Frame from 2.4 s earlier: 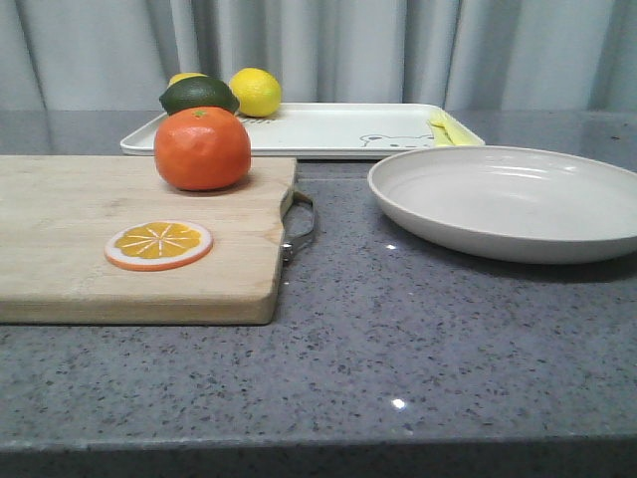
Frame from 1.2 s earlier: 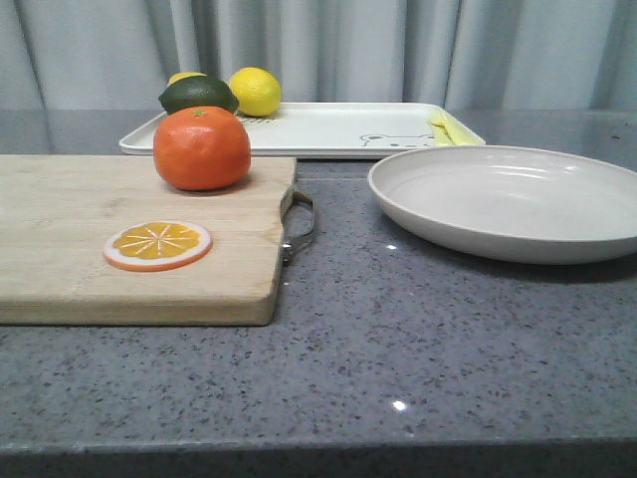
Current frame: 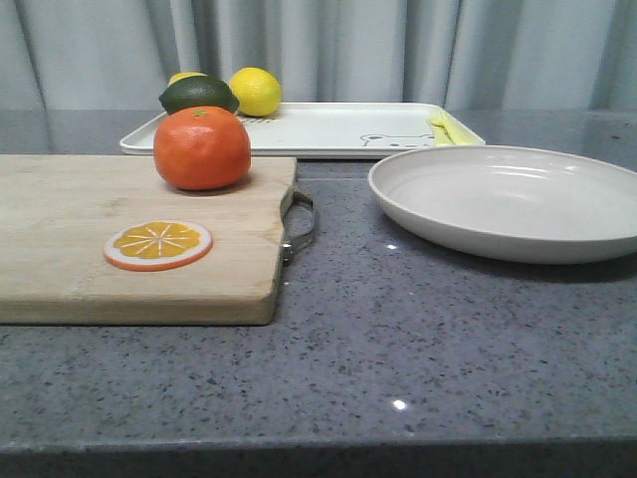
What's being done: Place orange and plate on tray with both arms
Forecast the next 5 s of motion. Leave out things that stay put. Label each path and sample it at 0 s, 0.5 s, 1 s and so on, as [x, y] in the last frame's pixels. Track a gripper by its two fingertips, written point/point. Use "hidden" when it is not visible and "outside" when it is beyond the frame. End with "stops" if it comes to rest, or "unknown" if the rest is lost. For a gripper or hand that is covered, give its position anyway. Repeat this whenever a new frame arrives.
whole orange: [202, 148] [202, 148] [202, 148] [202, 148] [202, 148] [203, 148] [276, 96] [368, 88] [466, 164] [467, 171] [467, 171]
robot's left gripper: outside outside outside [126, 28]/[199, 17] [175, 116]/[244, 109] [178, 133]/[240, 127] [205, 95]/[255, 86] [403, 70]/[463, 58] [442, 144]/[502, 141] [441, 141]/[515, 136] [433, 75]/[491, 66]

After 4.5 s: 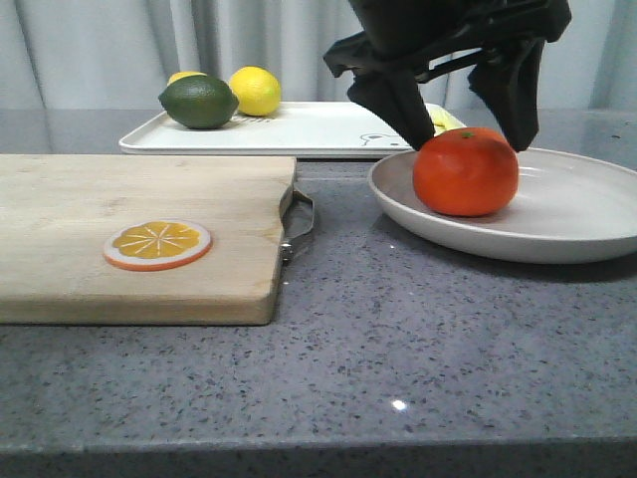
whole orange: [467, 171] [467, 171] [467, 171] [467, 171] [467, 171] [464, 170] [452, 161] [439, 153] [361, 71] [321, 86] [290, 97]
round white plate: [518, 203] [518, 203] [518, 203] [518, 203] [518, 203] [516, 200] [508, 187] [501, 173] [429, 91] [377, 104] [336, 113]
robot's left gripper: [441, 141]/[515, 136] [433, 75]/[491, 66] [430, 1]/outside outside outside outside outside outside stops
robot's right gripper: outside outside outside outside outside [624, 188]/outside [634, 190]/outside [621, 149]/[625, 150] [529, 74]/[533, 75] [445, 88]/[448, 89] [420, 116]/[423, 118]

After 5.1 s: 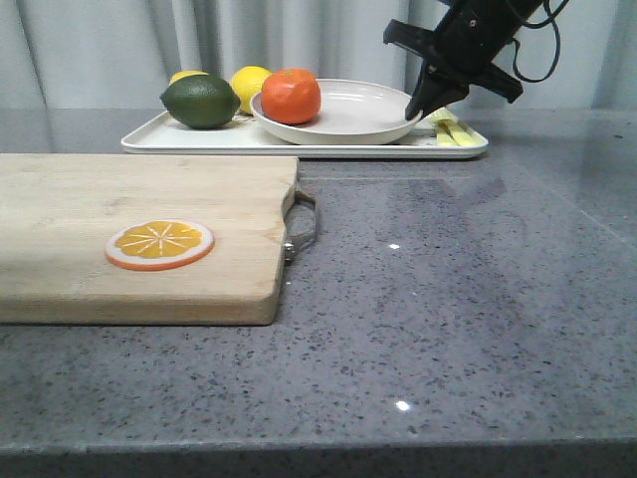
robot's right gripper: [420, 116]/[423, 117] [416, 112]/[426, 117] [438, 92]/[446, 95] [479, 50]/[479, 50] outside outside stops

